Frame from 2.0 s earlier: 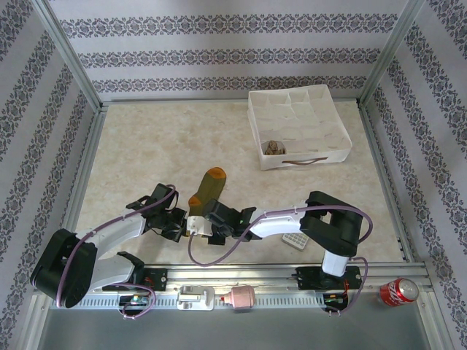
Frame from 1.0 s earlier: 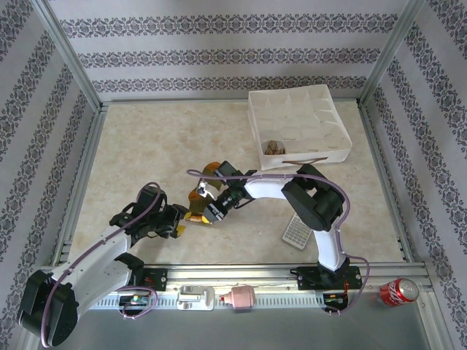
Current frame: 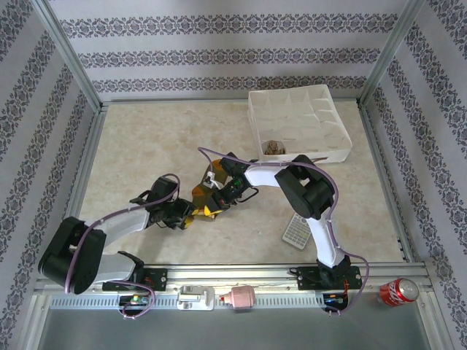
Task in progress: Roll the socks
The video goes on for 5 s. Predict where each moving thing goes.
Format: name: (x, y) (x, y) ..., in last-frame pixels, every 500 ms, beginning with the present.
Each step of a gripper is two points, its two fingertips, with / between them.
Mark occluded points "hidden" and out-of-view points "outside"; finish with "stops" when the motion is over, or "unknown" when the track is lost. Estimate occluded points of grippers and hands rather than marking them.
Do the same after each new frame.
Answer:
robot's left gripper: (192, 221)/(196, 213) (194, 219)/(198, 212) (200, 209)/(201, 207) (194, 217)/(195, 215) (193, 218)/(194, 217) (188, 221)/(192, 212) (185, 220)/(190, 204) (192, 212)/(196, 198) (193, 213)/(197, 201) (199, 208)/(199, 208) (193, 221)/(194, 220)
robot's right gripper: (208, 214)/(208, 214) (208, 214)/(208, 214) (211, 214)/(215, 212) (209, 236)/(210, 219) (204, 222)/(204, 216) (203, 218)/(203, 217) (205, 215)/(205, 215) (207, 212)/(207, 212) (208, 211)/(208, 211) (209, 212)/(210, 212) (214, 238)/(214, 220)

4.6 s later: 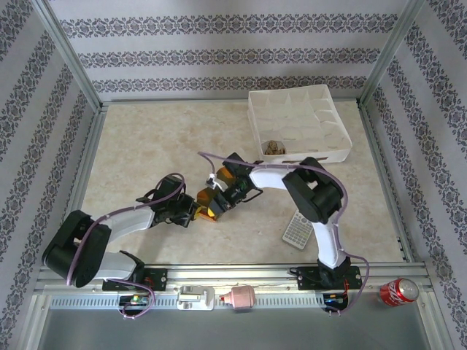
robot's left gripper: (199, 211)/(199, 211) (193, 221)/(193, 220) (193, 220)/(194, 219) (185, 222)/(189, 205) (185, 215)/(188, 200) (192, 211)/(196, 199) (201, 206)/(202, 204) (196, 219)/(196, 218) (196, 220)/(197, 219) (191, 223)/(198, 210) (186, 215)/(194, 198)
robot's right gripper: (210, 215)/(213, 213) (212, 236)/(211, 218) (203, 222)/(203, 219) (203, 216)/(203, 216) (204, 211)/(204, 211) (207, 209)/(207, 209) (210, 208)/(210, 208) (216, 222)/(220, 206) (207, 230)/(206, 217) (206, 221)/(206, 221) (212, 216)/(212, 216)

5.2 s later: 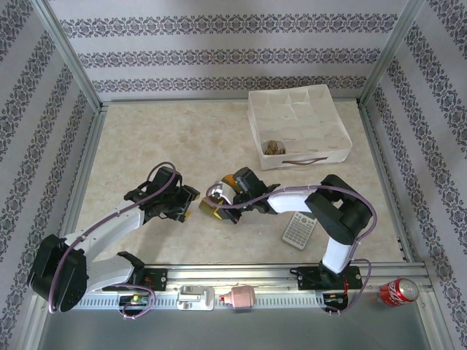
olive and orange socks: (218, 196) (227, 194) (222, 199) (218, 205) (213, 209) (211, 207) (213, 206) (216, 205) (218, 205) stops
robot's left gripper: (190, 211)/(197, 198) (204, 209)/(211, 199) (206, 211)/(206, 210) (195, 227)/(196, 226) (196, 227)/(197, 226) (186, 230)/(197, 213) (187, 221)/(196, 208) (199, 223)/(207, 213) (200, 223)/(208, 212) (207, 218)/(211, 214) (209, 218)/(211, 215)
robot's right gripper: (217, 213)/(217, 213) (221, 210)/(221, 210) (217, 212)/(217, 212) (209, 238)/(210, 222) (205, 230)/(205, 226) (205, 228)/(205, 226) (214, 224)/(215, 223) (216, 221)/(216, 221) (218, 219)/(218, 218) (217, 219)/(219, 216) (221, 231)/(225, 214)

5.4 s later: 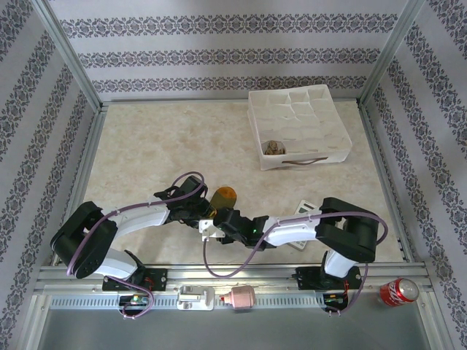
olive and orange socks: (220, 205) (213, 202) (208, 202) (210, 201) (215, 200) (213, 210) (213, 213) (212, 209) (211, 207) (216, 208) (215, 212)
robot's left gripper: (209, 218)/(211, 215) (193, 221)/(203, 205) (189, 219)/(196, 201) (194, 218)/(200, 202) (203, 210)/(206, 202) (203, 214)/(203, 213) (199, 218)/(200, 217) (194, 221)/(201, 210) (193, 213)/(202, 198) (203, 217)/(212, 202) (213, 210)/(214, 208)
robot's right gripper: (218, 228)/(218, 214) (210, 219)/(210, 219) (210, 216)/(210, 215) (212, 211)/(212, 211) (213, 209)/(214, 209) (223, 220)/(228, 206) (208, 231)/(209, 213) (208, 220)/(208, 220) (218, 216)/(218, 215) (219, 211)/(219, 211) (220, 211)/(220, 211)

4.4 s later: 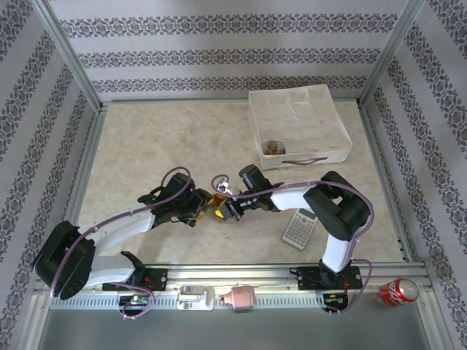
olive and orange socks: (217, 207) (215, 212) (213, 216) (209, 218) (207, 216) (206, 215) (207, 217) (209, 218) (209, 219) (207, 218) (205, 217)
robot's left gripper: (202, 215)/(211, 201) (211, 213)/(215, 205) (202, 223)/(203, 221) (201, 224)/(202, 222) (194, 227)/(202, 215) (189, 219)/(197, 203) (197, 219)/(205, 205) (207, 210)/(207, 210) (202, 221)/(203, 218) (200, 220)/(202, 217) (196, 223)/(204, 208)
robot's right gripper: (219, 212)/(219, 212) (219, 211)/(219, 211) (219, 227)/(224, 212) (207, 235)/(209, 219) (208, 226)/(208, 225) (211, 222)/(211, 221) (212, 216)/(212, 216) (215, 215)/(217, 213) (218, 233)/(222, 215) (208, 224)/(208, 218) (208, 217)/(208, 217)

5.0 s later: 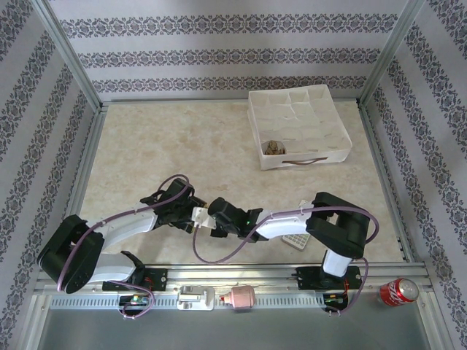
olive and orange socks: (205, 217) (207, 217) (211, 212) (223, 183) (234, 160) (236, 161) (236, 162) (239, 155) (299, 131) (297, 149) (291, 154)
robot's left gripper: (196, 223)/(203, 209) (198, 222)/(205, 207) (199, 223)/(206, 211) (212, 199)/(214, 196) (230, 157)/(231, 153) (233, 160)/(234, 155) (233, 161)/(234, 156) (227, 169)/(232, 150) (197, 159)/(207, 145) (179, 168)/(190, 156) (182, 169)/(193, 157)
robot's right gripper: (208, 218)/(208, 218) (211, 215)/(211, 215) (211, 216)/(211, 216) (221, 192)/(228, 190) (232, 163)/(245, 183) (235, 148)/(238, 169) (234, 155)/(237, 167) (242, 155)/(243, 156) (301, 128)/(304, 129) (298, 145)/(301, 146) (291, 154)/(294, 155)

